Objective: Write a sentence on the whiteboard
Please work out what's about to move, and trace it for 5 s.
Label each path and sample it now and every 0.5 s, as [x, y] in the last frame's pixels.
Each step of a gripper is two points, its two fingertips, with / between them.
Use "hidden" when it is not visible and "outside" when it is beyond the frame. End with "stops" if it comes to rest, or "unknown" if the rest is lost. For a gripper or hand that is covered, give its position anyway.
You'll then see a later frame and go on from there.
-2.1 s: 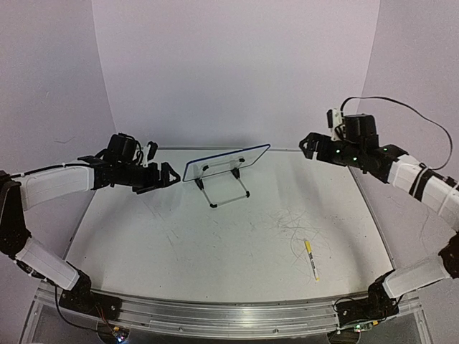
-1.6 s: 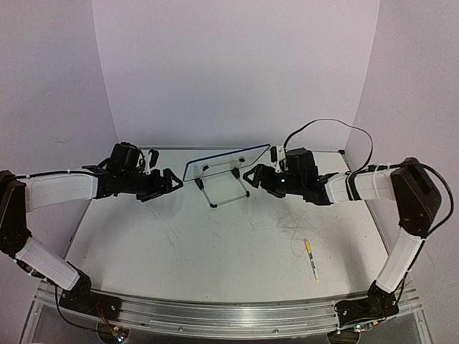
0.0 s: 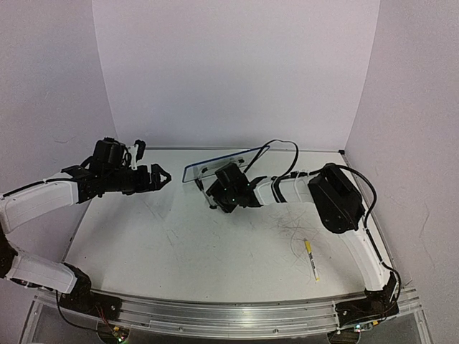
blue-framed whiteboard on stand: [225, 166] [225, 166] [225, 166] [225, 166] [226, 166] [228, 168] [229, 176] [236, 183] [243, 191] [247, 195] [247, 195]
left gripper: [171, 179]/[170, 176] [171, 177]/[170, 173] [171, 174]/[170, 170] [179, 168]/[179, 165] [190, 164]/[190, 161] [200, 172]/[200, 168] [203, 189]/[203, 185] [209, 207]/[209, 203] [215, 224]/[215, 221] [213, 220]/[212, 217] [215, 211]/[215, 207]
right gripper: [209, 199]/[207, 191] [216, 200]/[215, 194] [223, 201]/[223, 197] [228, 201]/[227, 198] [232, 201]/[231, 198] [239, 202]/[238, 198] [257, 207]/[257, 203] [265, 207]/[264, 203] [272, 208]/[272, 204] [274, 213]/[273, 209] [273, 219]/[271, 215]

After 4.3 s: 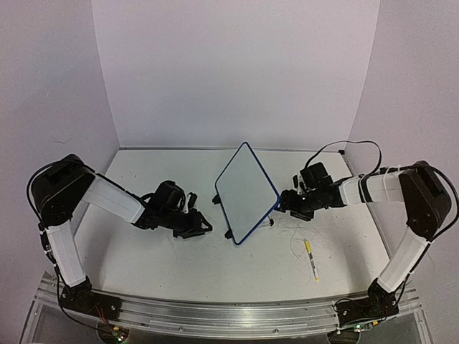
blue-framed whiteboard on stand: [247, 195] [247, 195] [247, 195] [250, 194] [251, 194] [250, 194] [243, 193] [225, 191] [206, 196] [204, 201] [218, 199]
left gripper: [212, 230]/[212, 227] [215, 208]/[214, 204] [216, 214]/[217, 210] [221, 208]/[223, 199] [223, 204]/[225, 196] [222, 203]/[223, 198] [212, 207]/[213, 202] [192, 221]/[193, 213] [183, 233]/[179, 230] [190, 241]/[186, 239] [205, 239]/[201, 239]
right gripper: [275, 210]/[275, 206] [273, 218]/[272, 214] [273, 220]/[271, 216] [273, 218]/[272, 215] [274, 217]/[273, 214] [275, 217]/[273, 214] [275, 216]/[274, 213] [275, 214]/[274, 210] [272, 209]/[273, 206] [270, 217]/[270, 213] [278, 215]/[278, 211]

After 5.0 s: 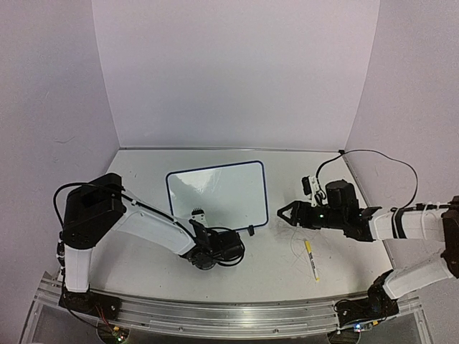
blue-framed whiteboard on stand: [218, 199] [228, 200] [228, 200] [228, 200] [228, 200] [229, 200] [235, 200] stops
left gripper: [205, 239]/[201, 239] [215, 241]/[211, 241] [220, 247]/[210, 247] [217, 238]/[208, 238] [204, 212]/[200, 210] [190, 194]/[187, 191] [185, 189]/[183, 186] [188, 188]/[185, 185] [193, 185]/[190, 183] [195, 168]/[192, 165] [201, 150]/[198, 147]
right gripper: [278, 215]/[278, 211] [283, 210]/[283, 207] [284, 213]/[284, 209] [261, 236]/[261, 230] [262, 239]/[265, 235] [264, 239]/[268, 235] [265, 238]/[269, 235] [268, 236]/[272, 234] [280, 228]/[282, 223] [294, 241]/[299, 238] [305, 252]/[312, 250]

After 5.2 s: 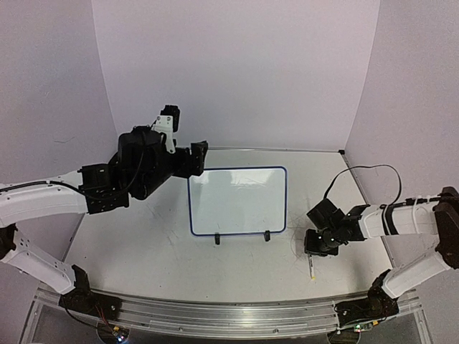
white marker: [311, 262] [303, 221] [278, 209] [267, 213] [255, 205] [244, 159] [248, 136] [252, 127] stops
yellow marker cap: hidden [296, 200] [266, 189] [256, 193] [248, 183] [228, 140] [226, 119] [228, 111] stops
left gripper: [208, 145]/[205, 142] [241, 153]/[240, 148] [265, 183]/[267, 178] [260, 189]/[265, 183] [250, 180]/[255, 176] [231, 137]/[233, 131] [227, 115]/[230, 109] [230, 107]/[231, 101] [230, 107]/[232, 101] [229, 109]/[232, 102] [230, 114]/[231, 102]
right gripper: [306, 252]/[311, 250] [297, 209]/[299, 205] [268, 197]/[269, 192] [259, 200]/[261, 195] [259, 191]/[261, 186] [256, 167]/[258, 162] [249, 145]/[252, 139] [246, 133]/[249, 127] [246, 128]/[250, 123] stops

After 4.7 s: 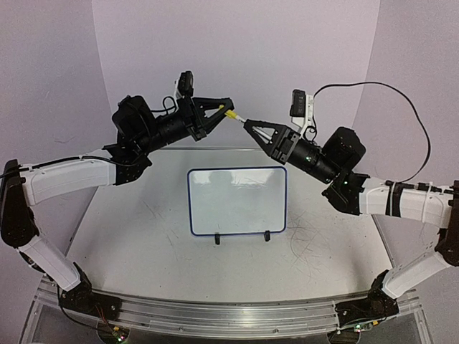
white marker: [253, 128] [253, 127] [262, 132] [259, 134] [257, 137] [256, 138] [255, 139] [255, 139] [255, 138] [255, 138] [263, 139]
yellow marker cap: [227, 112] [228, 113] [237, 119] [234, 123] [231, 127] [230, 128] [229, 129] [229, 129] [229, 129] [229, 129] [205, 116]
left gripper: [229, 109]/[232, 102] [230, 118]/[231, 102] [230, 132]/[230, 118] [234, 135]/[234, 124] [237, 136]/[236, 126] [235, 133]/[235, 125] [234, 131]/[235, 123] [234, 131]/[235, 124] [234, 131]/[234, 124] [233, 131]/[234, 124] [209, 118]/[210, 111]
right gripper: [245, 126]/[247, 120] [245, 126]/[248, 120] [254, 130]/[256, 125] [251, 134]/[253, 129] [248, 136]/[250, 131] [247, 138]/[249, 132] [247, 138]/[249, 133] [246, 138]/[249, 133] [246, 138]/[249, 133] [246, 138]/[248, 133] [258, 141]/[260, 136]

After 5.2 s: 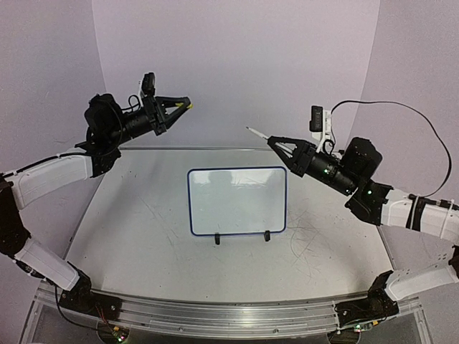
white marker: [271, 140] [292, 142] [291, 142] [290, 143] [289, 145] [290, 147] [298, 152] [298, 150] [294, 149] [290, 148] [275, 146]
yellow marker cap: [184, 105] [152, 132] [156, 214] [161, 220] [162, 221] [159, 220] [153, 218] stops
left gripper: [189, 107]/[189, 100] [158, 134]/[158, 130] [157, 216]/[160, 212] [162, 221]/[166, 219] [164, 222]/[168, 219] [159, 216]/[164, 212] [156, 188]/[158, 183] [160, 182]/[161, 178] [163, 180]/[164, 176] [167, 177]/[167, 174] [176, 184]/[176, 180]
right gripper: [268, 143]/[270, 138] [288, 144]/[291, 139] [287, 143]/[290, 139] [285, 145]/[288, 140] [285, 147]/[288, 142] [286, 149]/[289, 144] [293, 153]/[296, 149] [294, 152]/[297, 147] [290, 150]/[293, 146] [286, 149]/[290, 145] [271, 147]/[273, 142]

